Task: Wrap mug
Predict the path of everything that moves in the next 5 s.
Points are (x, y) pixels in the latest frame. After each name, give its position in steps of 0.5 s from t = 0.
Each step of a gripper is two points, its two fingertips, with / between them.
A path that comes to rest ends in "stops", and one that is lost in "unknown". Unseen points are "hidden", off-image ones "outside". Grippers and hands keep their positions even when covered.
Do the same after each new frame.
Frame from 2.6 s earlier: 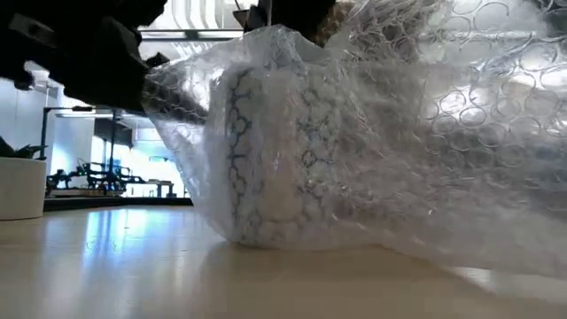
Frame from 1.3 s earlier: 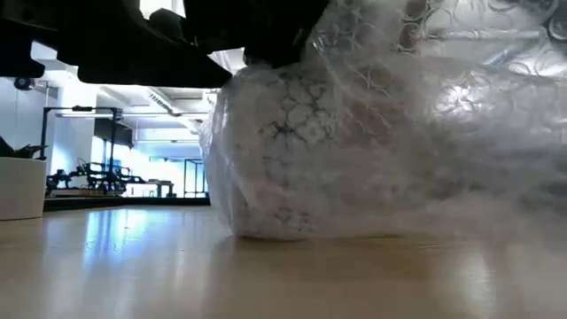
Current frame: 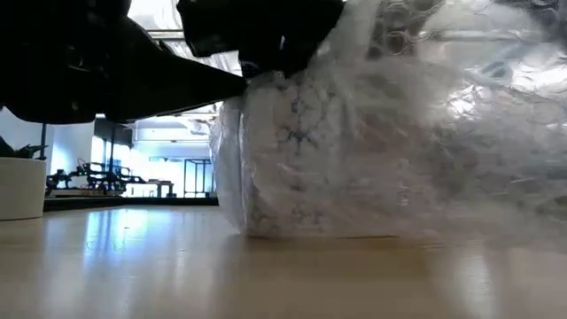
blue-patterned white mug: (293, 161) (301, 162) (305, 162) (307, 161) (251, 158) (200, 155) (197, 155) (204, 159) (207, 159) stops
clear bubble wrap sheet: (403, 131) (406, 132) (410, 132) (415, 129) (385, 136) (350, 146) (344, 149) (356, 146) (354, 146) (351, 146) (341, 149)
left gripper: (247, 87)/(245, 82) (247, 96)/(245, 90) (246, 94)/(244, 88) (243, 81)/(241, 74) (170, 86)/(167, 79) (158, 73)/(158, 65) (167, 69)/(167, 62) (162, 85)/(164, 74) (156, 76)/(156, 66) (150, 66)/(148, 58) (153, 73)/(151, 65)
right gripper: (268, 111)/(280, 111) (267, 90)/(279, 87) (273, 89)/(285, 87) (285, 118)/(297, 118) (240, 113)/(253, 113) (211, 106)/(223, 106) (207, 105)/(220, 105) (204, 84)/(216, 84) (206, 88)/(218, 88) (208, 91)/(220, 91) (208, 98)/(220, 98)

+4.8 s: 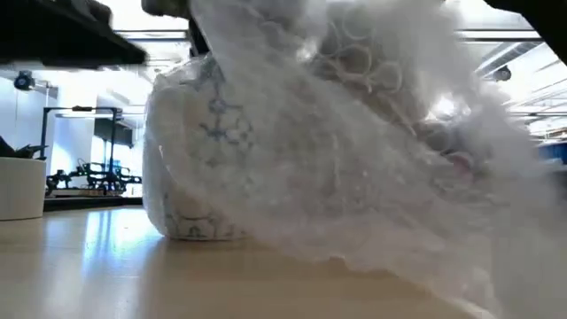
blue-patterned white mug: (211, 159) (211, 159) (210, 159) (216, 161) (220, 161) stops
clear bubble wrap sheet: (350, 146) (328, 153) (317, 155) (350, 147) (375, 141) (377, 140) (377, 139) (377, 138) (375, 136) stops
left gripper: (146, 60)/(144, 53) (162, 91)/(161, 82) (174, 96)/(174, 85) (183, 91)/(183, 82) (187, 92)/(187, 83) stops
right gripper: (209, 93)/(221, 93) (207, 106)/(219, 106) (206, 112)/(218, 112) (208, 109)/(220, 109) (202, 79)/(214, 78) outside outside outside (510, 125)/(534, 139) (536, 238)/(557, 249) (528, 210)/(553, 221)

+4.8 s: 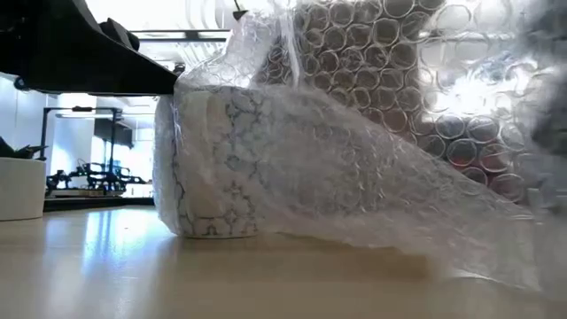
blue-patterned white mug: (222, 162) (222, 162) (222, 162) (222, 162) (222, 162) (222, 162) (222, 162) (223, 162) (225, 162) (228, 162) (235, 164)
clear bubble wrap sheet: (377, 133) (377, 133) (377, 135) (368, 128) (368, 128) (320, 120) (272, 112) (250, 114) (247, 125) (245, 133) (253, 131)
left gripper: (190, 90)/(190, 83) (190, 90)/(190, 83) (190, 90)/(190, 83) (190, 90)/(190, 83) (190, 90)/(190, 83) (190, 90)/(190, 83) (190, 90)/(190, 83) (191, 77)/(190, 69) (194, 54)/(192, 45) (199, 42)/(194, 35) (208, 73)/(201, 78)
right gripper: (545, 217)/(565, 230) (503, 199)/(533, 207) (466, 222)/(501, 232) (471, 248)/(501, 291) (554, 69)/(565, 78) outside outside outside outside (263, 99)/(276, 97) (264, 99)/(276, 97)

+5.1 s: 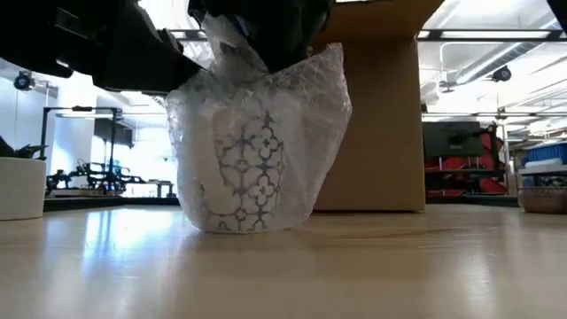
clear bubble wrap sheet: (254, 131) (252, 121) (258, 118) (264, 115) (267, 111) (271, 109) (258, 113) (230, 119) (214, 114) (186, 111) (209, 111)
left gripper: (210, 80)/(202, 87) (205, 77)/(197, 99) (205, 78)/(197, 100) (205, 79)/(197, 101) (205, 80)/(197, 102) (205, 80)/(197, 102) (203, 88)/(195, 106) (201, 113)/(193, 119) (210, 150)/(203, 142) (208, 152)/(202, 144) (198, 138)/(191, 130)
right gripper: (264, 99)/(276, 97) (248, 90)/(261, 89) outside outside outside outside (373, 108)/(384, 104) (264, 103)/(274, 97) (238, 91)/(252, 92) (213, 103)/(229, 105) (212, 110)/(228, 111)

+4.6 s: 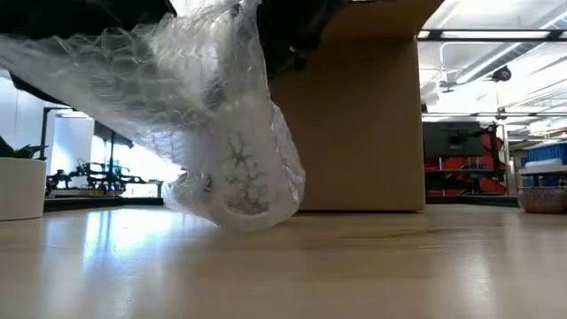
blue-patterned white mug: (240, 167) (239, 167) (242, 167) (243, 168) (244, 168) (245, 169) (248, 170) (250, 170) (250, 170) (250, 172) (254, 174)
clear bubble wrap sheet: (186, 111) (214, 111) (182, 102) (175, 126) (169, 144) (172, 150) (178, 158) (180, 158) (182, 159) (180, 156) (157, 159)
left gripper: (208, 152)/(202, 144) (195, 135)/(189, 127) (155, 87)/(149, 75) (171, 112)/(165, 98) (185, 133)/(178, 117) (186, 131)/(185, 114) (176, 121)/(187, 108) (167, 116)/(185, 106) (163, 124)/(188, 111) (152, 118)/(173, 109) (154, 114)/(169, 107)
right gripper: (211, 105)/(227, 106) (213, 111)/(229, 112) (207, 118)/(223, 120) (203, 117)/(220, 123) (200, 118)/(217, 126) (205, 120)/(221, 128) (211, 117)/(226, 126) (215, 106)/(231, 114) (226, 83)/(245, 90) (224, 105)/(238, 108) (212, 132)/(224, 131)

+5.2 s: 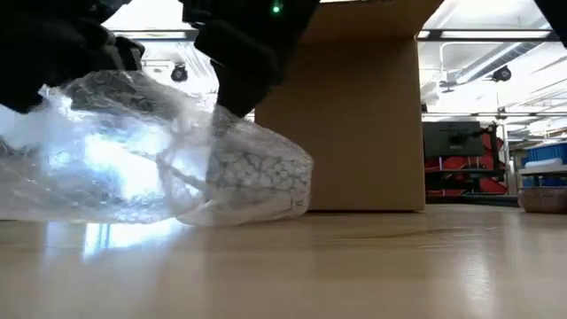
blue-patterned white mug: (256, 174) (259, 174) (268, 175) (266, 175) (256, 173) (247, 170) (203, 157) (137, 144) (94, 141) (104, 145) (109, 148)
clear bubble wrap sheet: (146, 159) (169, 169) (188, 174) (190, 174) (186, 171) (182, 168) (151, 155) (98, 140) (75, 139) (83, 142) (87, 143)
left gripper: (159, 115)/(173, 106) (200, 132)/(207, 125) (215, 153)/(220, 146) (214, 155)/(219, 147) (209, 157)/(215, 144) (204, 159)/(211, 142) (167, 128)/(180, 110) (119, 84)/(136, 72) (86, 69)/(106, 61) (90, 76)/(111, 68) (94, 78)/(116, 71)
right gripper: (211, 136)/(222, 135) (201, 128)/(212, 128) (224, 123)/(233, 124) (295, 127)/(302, 127) (294, 136)/(301, 136) (292, 144)/(300, 145) (253, 167)/(263, 166) (191, 170)/(206, 168) (132, 147)/(153, 148) (119, 110)/(140, 114) (112, 89)/(134, 93)

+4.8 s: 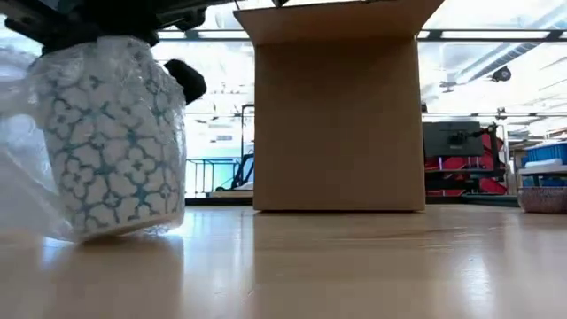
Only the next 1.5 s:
left gripper: (93, 80)/(113, 73) (96, 76)/(119, 69) (100, 72)/(125, 66) (102, 69)/(128, 64)

